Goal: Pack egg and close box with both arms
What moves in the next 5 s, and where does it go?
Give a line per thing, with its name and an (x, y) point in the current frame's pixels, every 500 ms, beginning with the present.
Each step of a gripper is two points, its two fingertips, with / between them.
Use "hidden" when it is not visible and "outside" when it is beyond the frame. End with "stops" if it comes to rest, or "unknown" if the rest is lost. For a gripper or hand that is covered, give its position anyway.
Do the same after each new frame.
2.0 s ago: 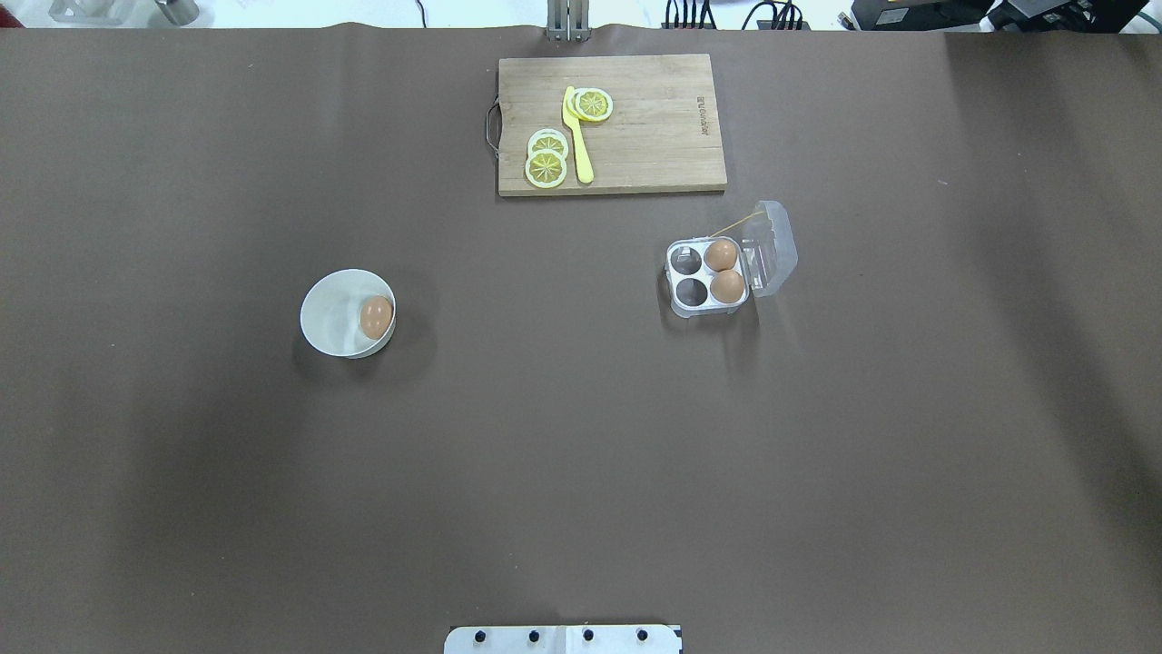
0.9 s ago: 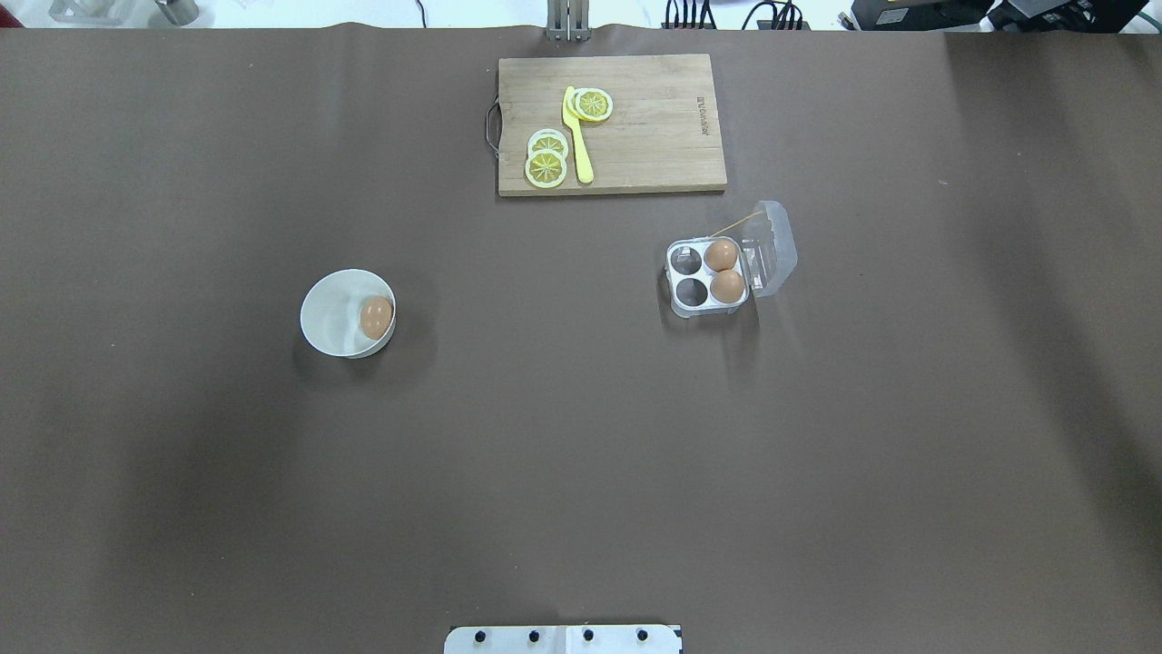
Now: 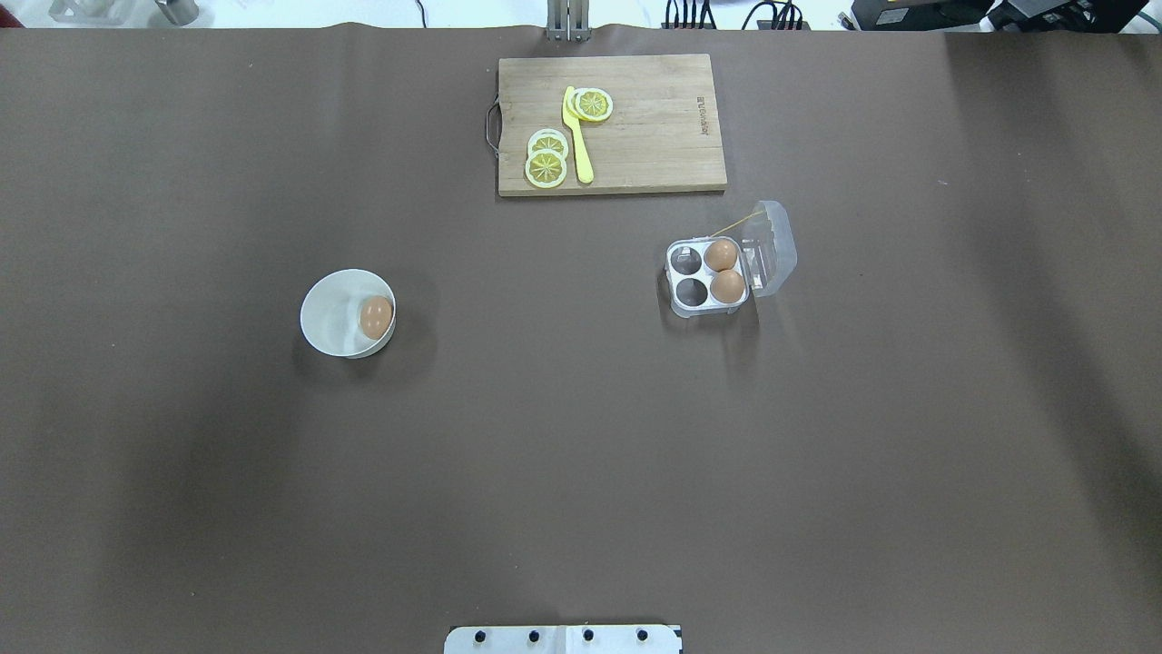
robot's left gripper: outside outside outside outside outside (21, 122)/(98, 131) (157, 194)/(232, 187) (262, 253)/(333, 251) (295, 280)/(354, 281) (313, 291)/(366, 293) (322, 303)/(374, 306)

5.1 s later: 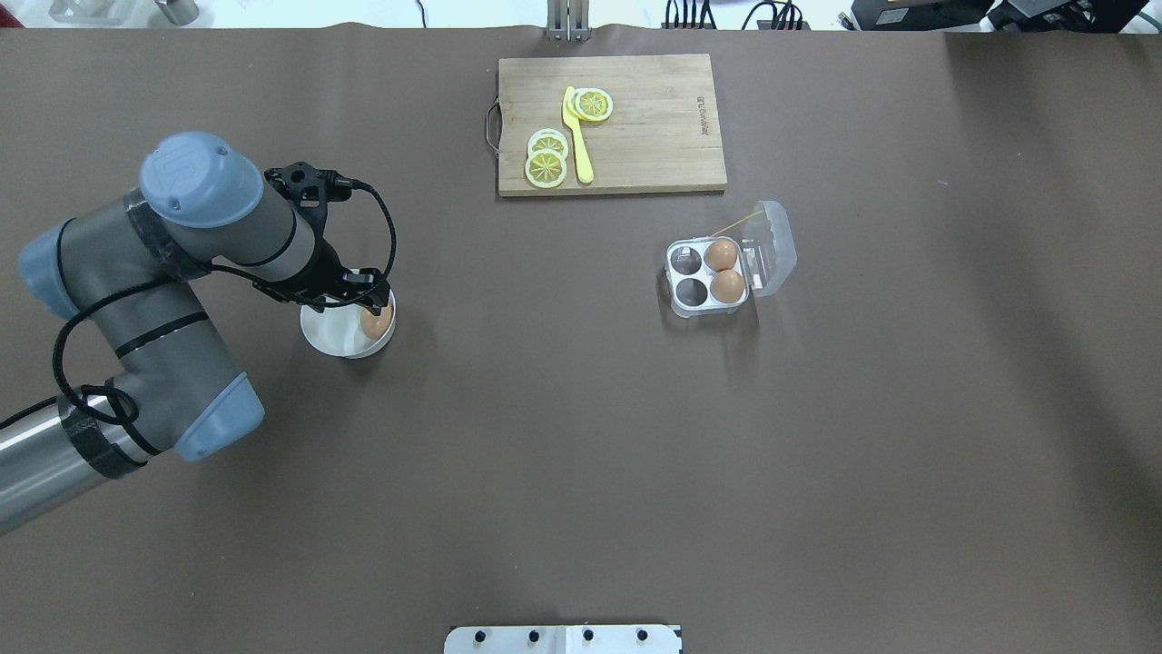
brown egg: (376, 316) (374, 319) (374, 320) (376, 323) (378, 331) (374, 335) (370, 331) (369, 327) (366, 315) (370, 269) (417, 205)
white bowl: (347, 312) (347, 312) (349, 312) (352, 310) (361, 309) (365, 309) stops
robot's left gripper: (325, 306)/(377, 309) (334, 308)/(386, 311) (337, 311)/(388, 315) (340, 317)/(391, 321) (345, 327)/(396, 331) (345, 328)/(396, 333) (350, 329)/(393, 333) (356, 331)/(387, 334) (356, 322)/(387, 325) (346, 274)/(379, 275) (398, 215)/(432, 214)

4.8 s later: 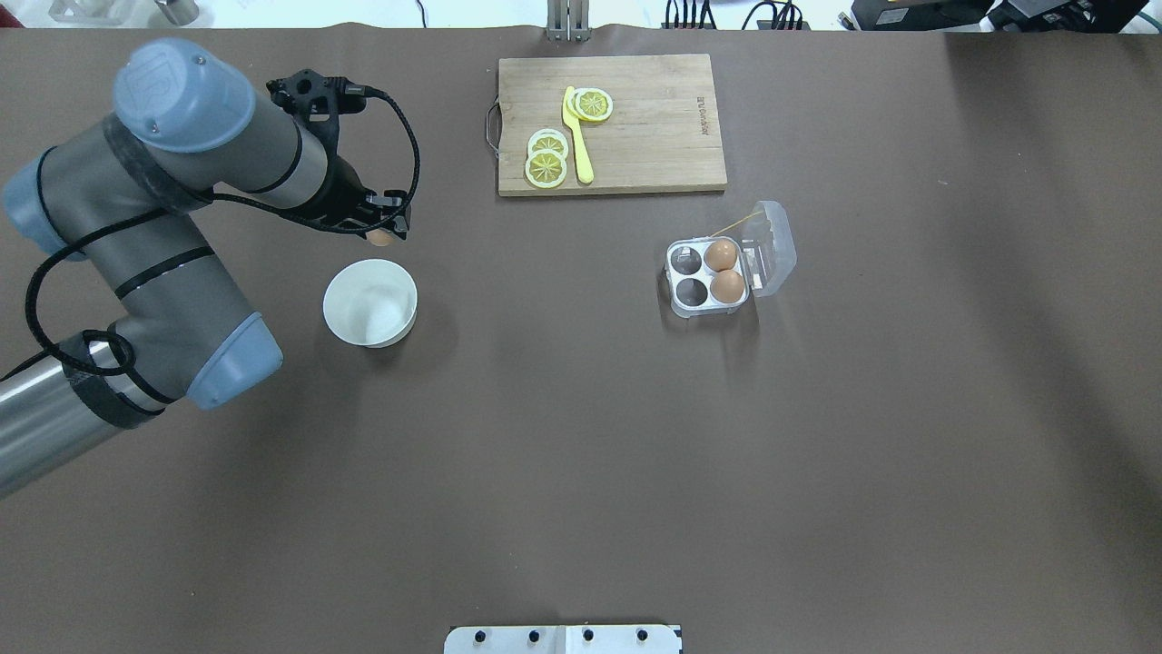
brown egg: (381, 231) (498, 199) (629, 225) (694, 245) (702, 249) (695, 242) (691, 240) (691, 242) (690, 247) stops
robot's left gripper: (370, 232)/(404, 232) (488, 214)/(520, 209) (619, 247)/(653, 241) (683, 266)/(717, 260) (682, 268)/(716, 263) (678, 262)/(712, 257) (674, 258)/(707, 254) (679, 257)/(712, 252) (680, 264)/(714, 259) (676, 266)/(714, 261) (666, 268)/(730, 259)

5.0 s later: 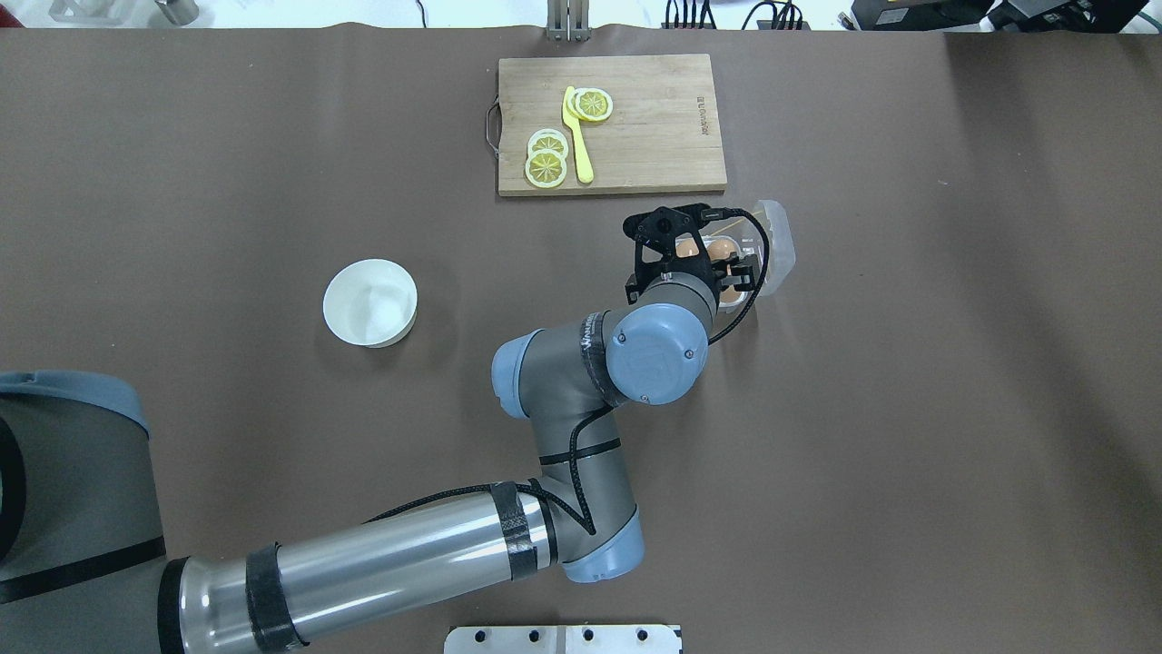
robot's left gripper: (666, 268)/(729, 259) (668, 250)/(734, 239) (615, 207)/(682, 195) (475, 180)/(546, 169) (305, 138)/(384, 132) (223, 110)/(303, 105) stops
robot's right gripper: outside outside outside outside (1101, 187)/outside (977, 210)/(1007, 212) (902, 228)/(902, 228) (849, 231)/(849, 231) (818, 234)/(818, 234) (788, 239)/(788, 239) (723, 249)/(723, 249)

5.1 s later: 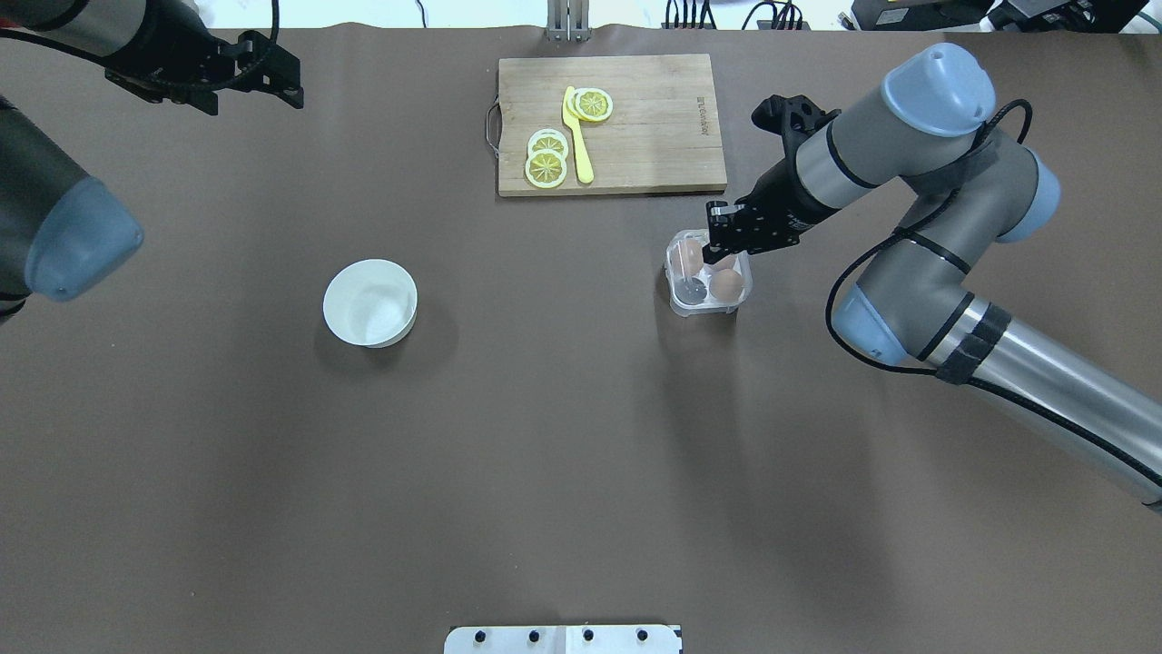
robot's left gripper: (218, 105)/(297, 100) (211, 101)/(291, 95) (203, 107)/(282, 101) (188, 106)/(269, 98) (29, 87)/(116, 96) outside outside outside outside outside outside
robot's right gripper: (705, 255)/(705, 255) (666, 248)/(666, 248) (760, 183)/(760, 184) (892, 134)/(925, 141) (1048, 158)/(1123, 149) (1158, 223)/outside outside outside outside stops

